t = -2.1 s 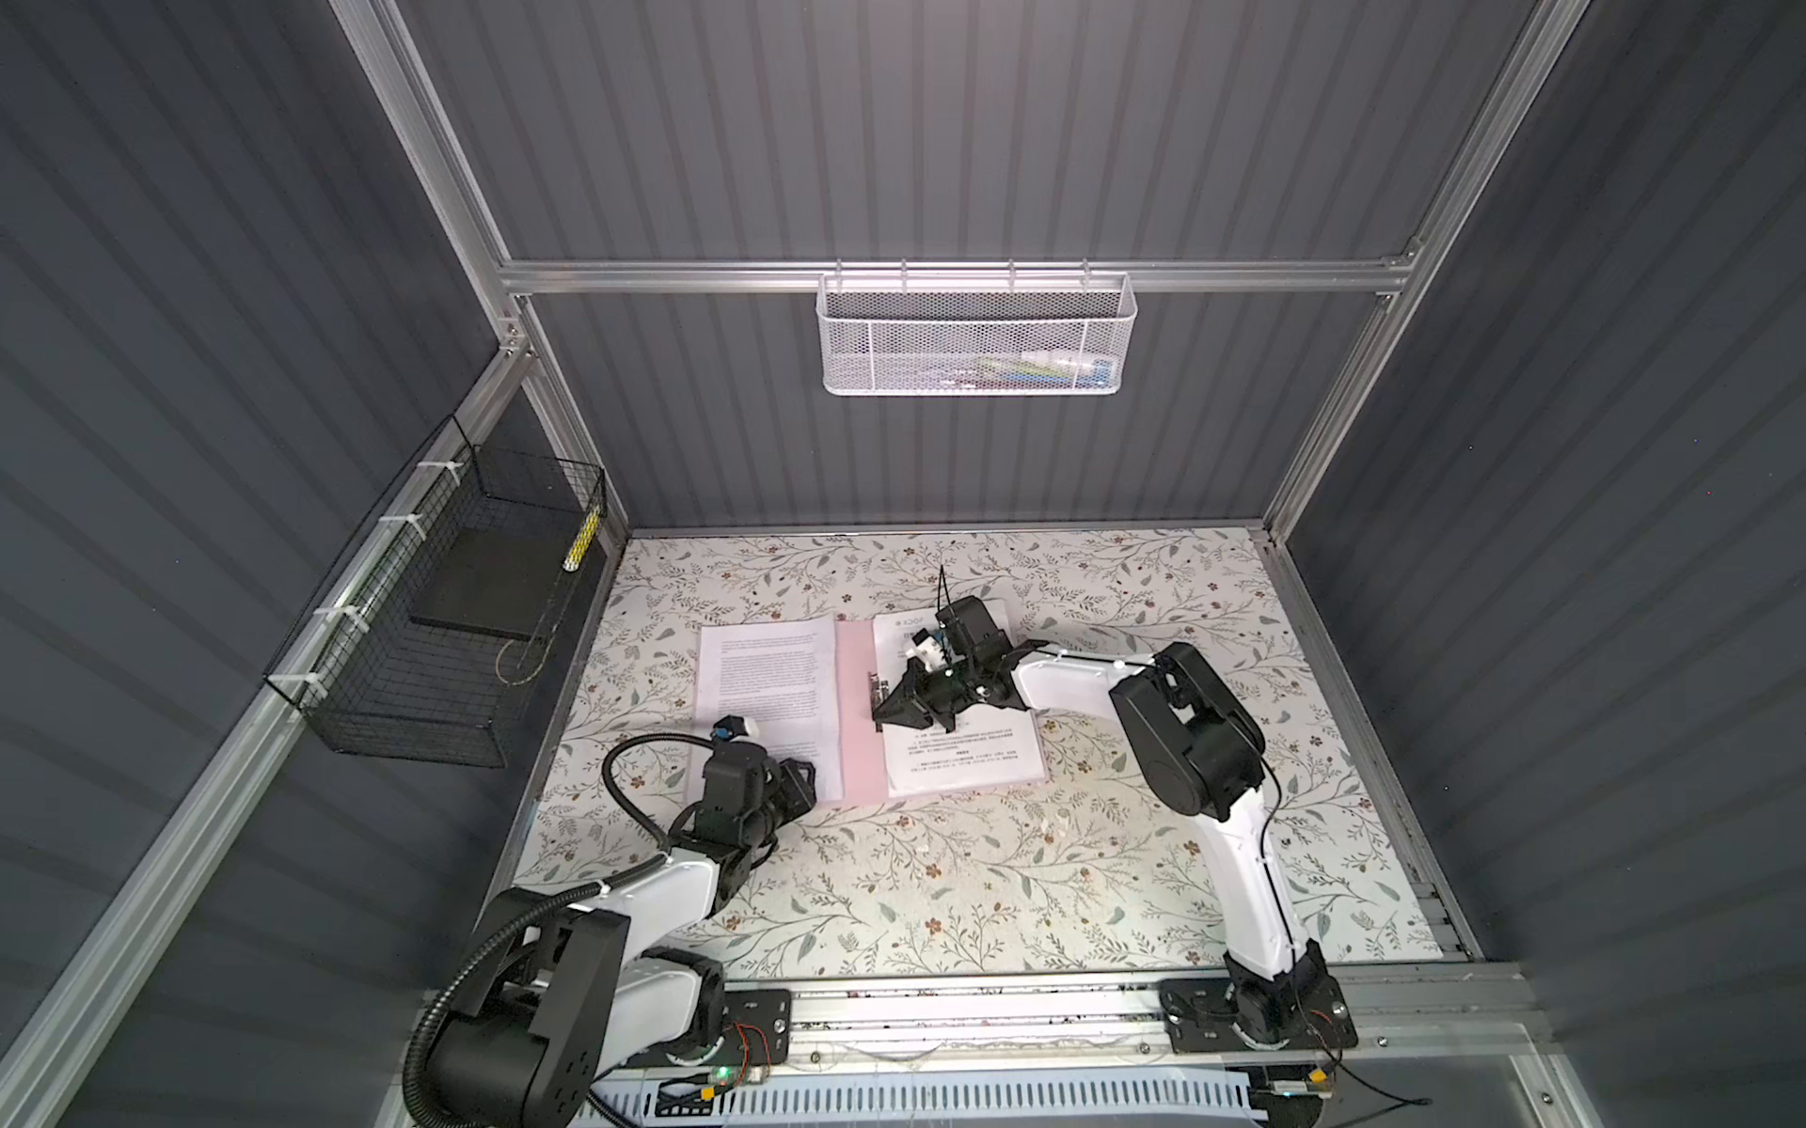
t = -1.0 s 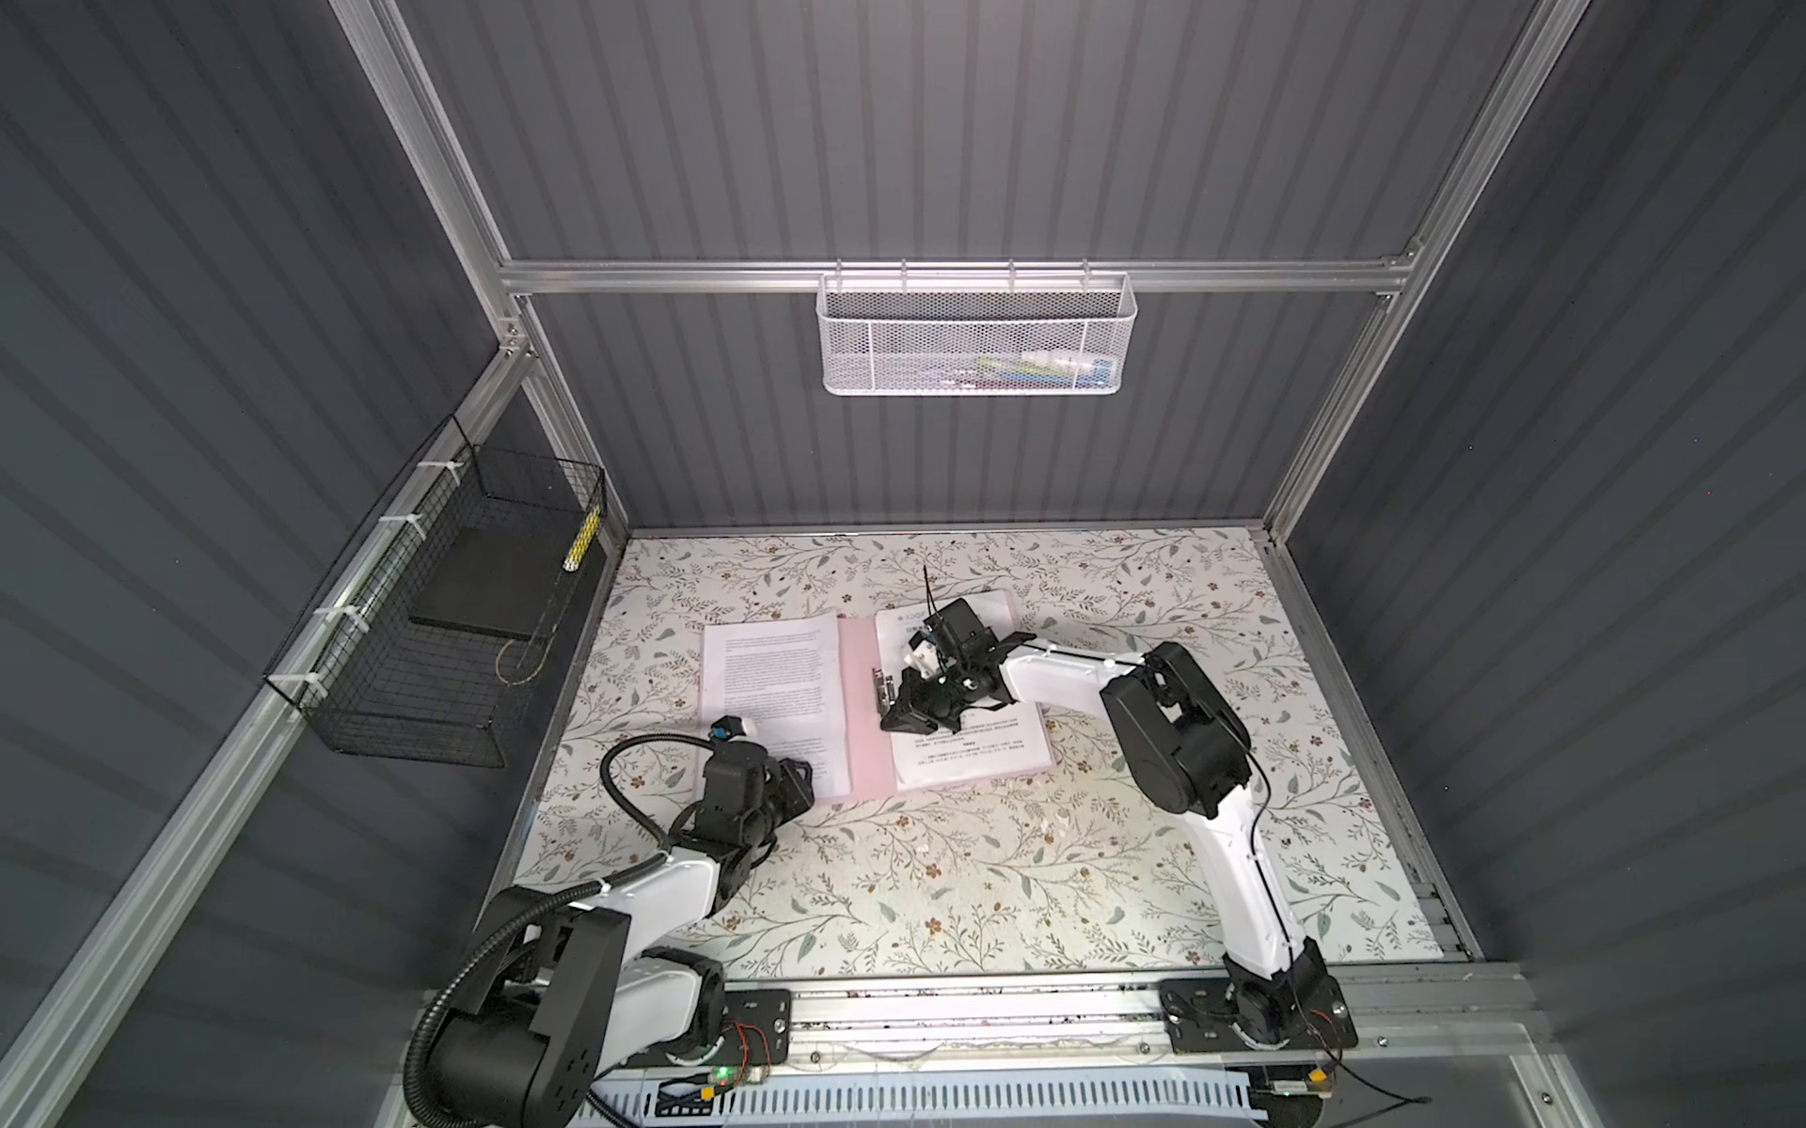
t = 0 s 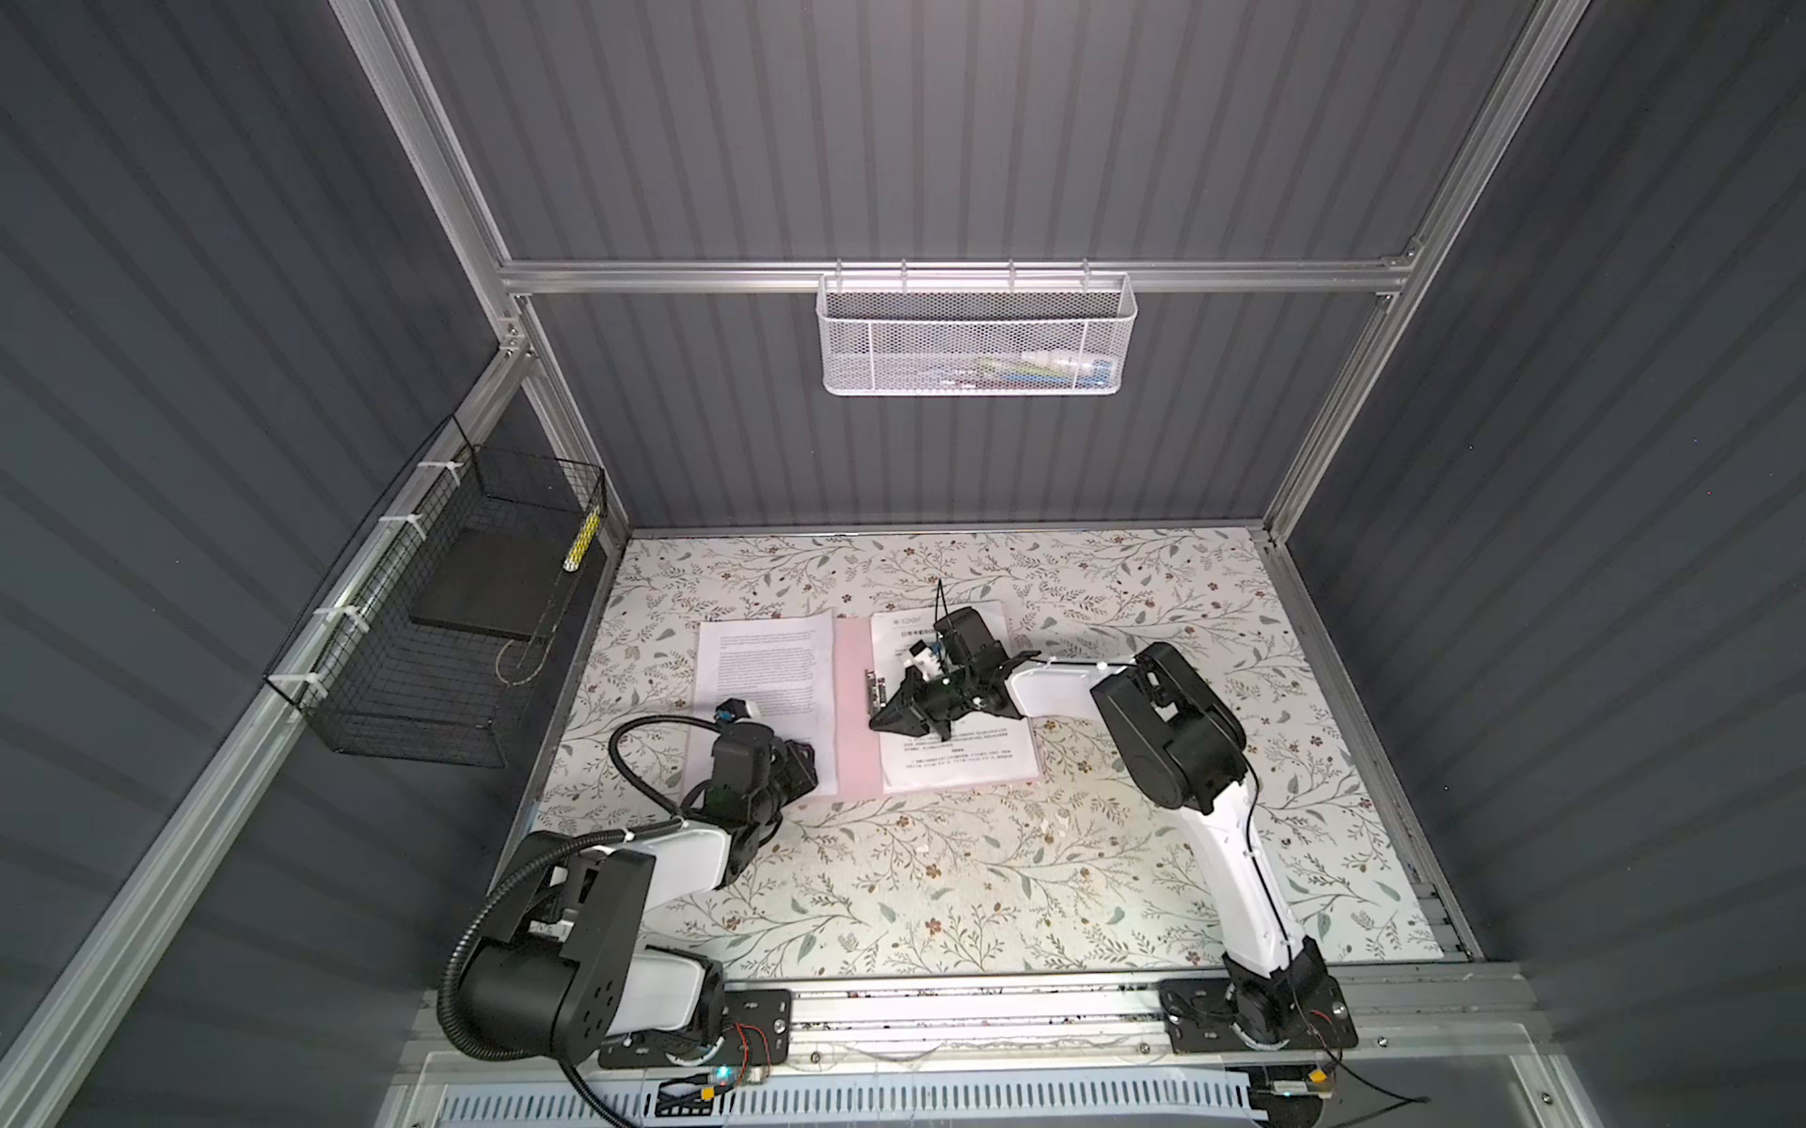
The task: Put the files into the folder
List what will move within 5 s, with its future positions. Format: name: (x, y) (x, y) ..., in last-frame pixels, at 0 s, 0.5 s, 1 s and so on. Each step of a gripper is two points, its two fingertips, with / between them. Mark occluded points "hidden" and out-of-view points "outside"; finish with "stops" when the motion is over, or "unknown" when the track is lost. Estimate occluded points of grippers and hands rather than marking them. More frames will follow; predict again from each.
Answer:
pink folder with printed sheets: (861, 705) (906, 702) (931, 702) (928, 702) (928, 697) (920, 694) (911, 685) (923, 685) (943, 684) (984, 691) (1004, 706)
robot's left gripper: (793, 763)/(812, 751) (762, 711)/(812, 690) (715, 731)/(770, 704) (757, 716)/(781, 699) (774, 689)/(780, 685) (773, 664)/(774, 664) (784, 636)/(785, 636) (795, 638)/(814, 630) (836, 611)/(851, 601) (945, 614)/(959, 606) (1003, 618)/(1026, 607)
robot's right gripper: (870, 728)/(870, 728) (914, 728)/(915, 728) (946, 728)/(947, 728) (944, 724)/(944, 724) (943, 722)/(944, 723) (937, 722)/(944, 731) (950, 693)/(958, 707) (1023, 683)/(1036, 700) (1059, 686)/(1074, 703) (1070, 690)/(1082, 709) (1109, 695)/(1126, 718)

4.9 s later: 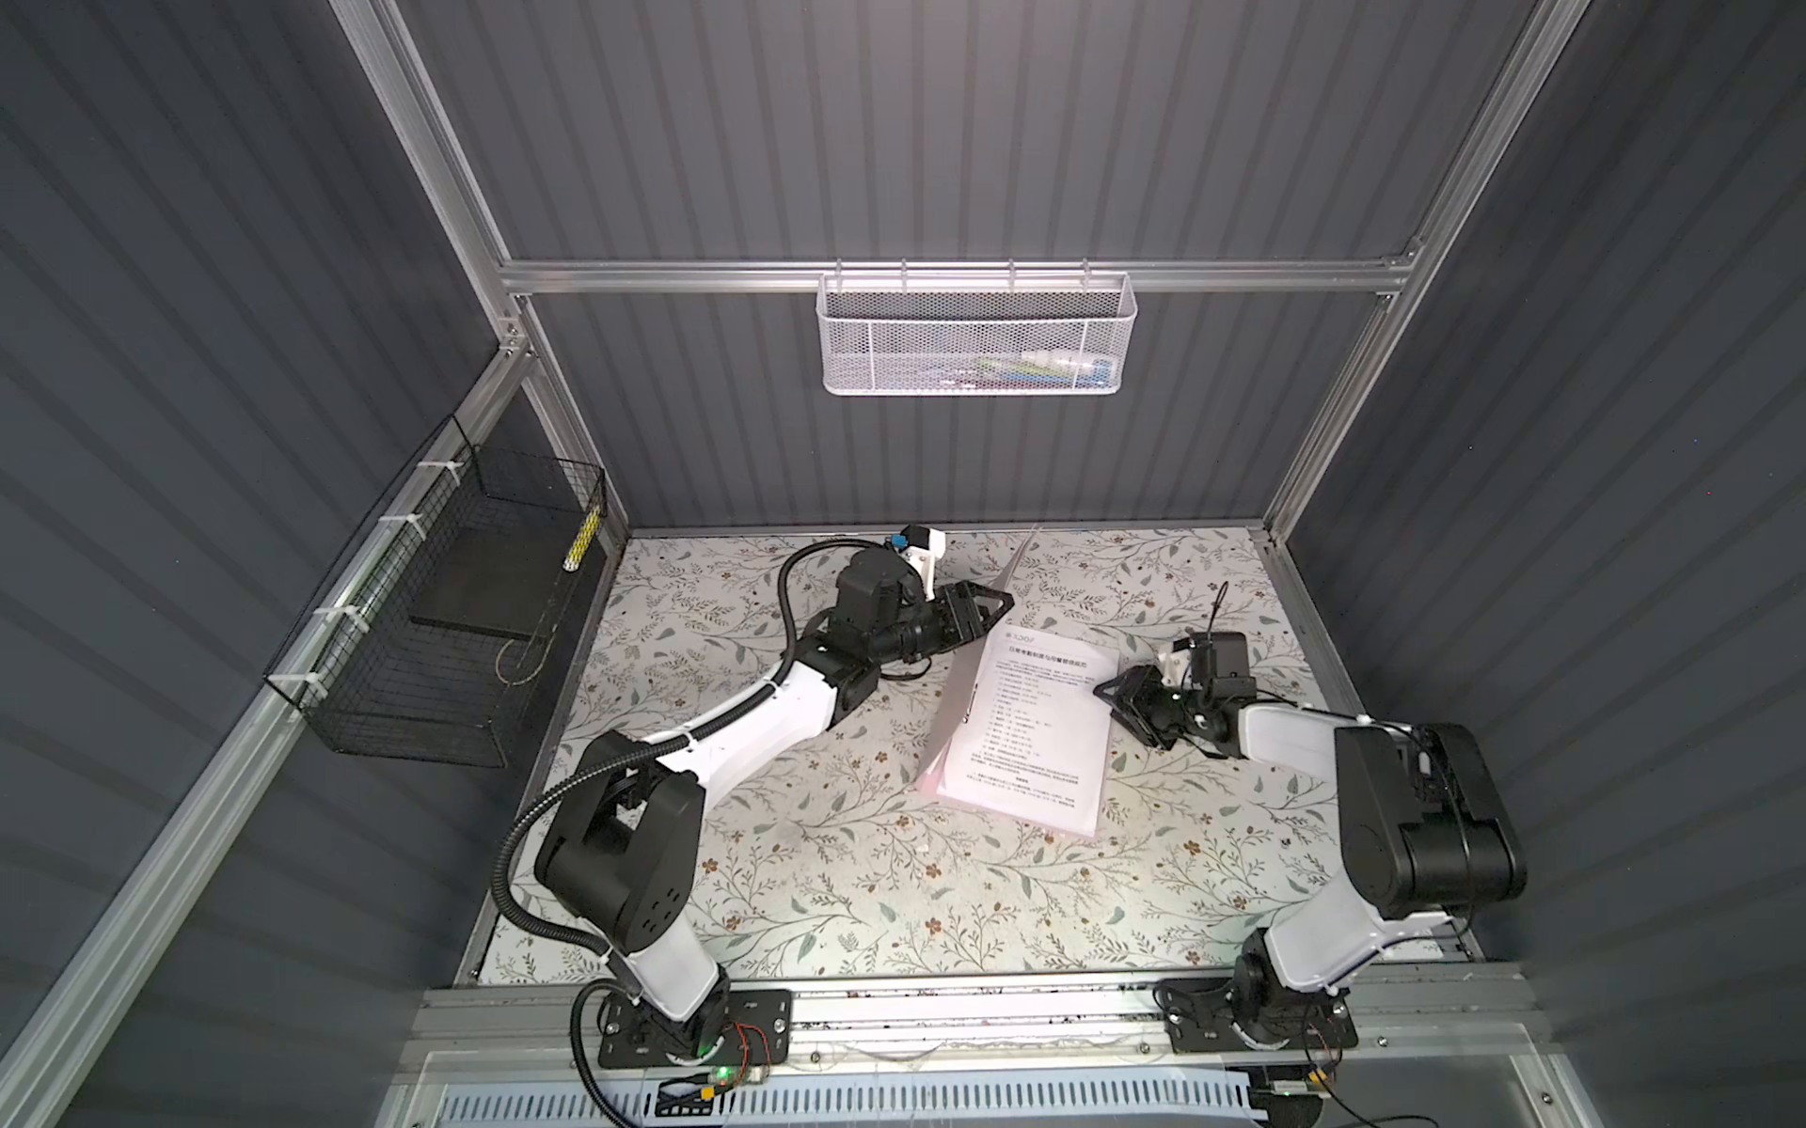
robot's left gripper: (991, 613)/(1014, 602) (1091, 640)/(1115, 632) (1103, 668)/(1127, 663) (1088, 700)/(1111, 700) (1053, 709)/(1076, 710) (1029, 702)/(1054, 703) (961, 650)/(1022, 658) (768, 663)/(842, 658) (675, 710)/(743, 695) (682, 691)/(749, 679) (683, 696)/(750, 684)
robot's right gripper: (1097, 691)/(1114, 713) (1134, 714)/(1151, 739) (1159, 718)/(1176, 744) (1151, 719)/(1167, 746) (1099, 679)/(1117, 702) (1054, 661)/(1073, 681) (1074, 623)/(1100, 641) (1108, 613)/(1155, 632) (1126, 643)/(1184, 659) (1193, 643)/(1262, 659) (1178, 673)/(1246, 682)

